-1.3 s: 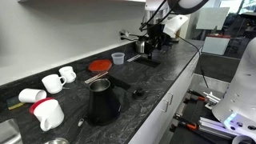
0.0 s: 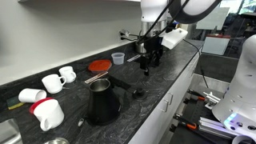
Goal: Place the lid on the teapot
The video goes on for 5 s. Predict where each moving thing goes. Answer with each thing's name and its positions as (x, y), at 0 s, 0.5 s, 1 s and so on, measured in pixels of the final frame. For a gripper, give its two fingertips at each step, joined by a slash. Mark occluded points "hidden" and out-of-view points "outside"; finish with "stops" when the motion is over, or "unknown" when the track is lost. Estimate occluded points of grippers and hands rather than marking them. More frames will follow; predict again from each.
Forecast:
black teapot lid: (139, 94) (139, 94) (139, 94) (139, 94) (139, 94) (139, 94) (139, 94) (139, 94) (139, 92) (139, 88) (139, 84)
black robot gripper: (147, 76)/(157, 66) (147, 76)/(157, 67) (143, 82)/(154, 73) (141, 85)/(153, 76) (140, 88)/(151, 80) (138, 92)/(150, 83) (137, 94)/(148, 85) (136, 96)/(147, 87) (136, 93)/(145, 86) (137, 88)/(143, 83) (138, 83)/(141, 80)

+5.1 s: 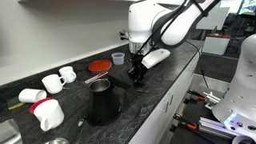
black teapot lid: (139, 84) (127, 71) (107, 70) (101, 79) (97, 78) (98, 80) (99, 82) stops
black robot gripper: (138, 82)/(140, 80) (125, 69)/(128, 67) (105, 69)/(109, 66) (99, 77)/(102, 74) (95, 76)/(99, 73) (96, 78)/(99, 75) (97, 79)/(100, 76) (98, 80)/(101, 77) (97, 87)/(107, 76) (98, 82)/(111, 73) (112, 78)/(124, 68)

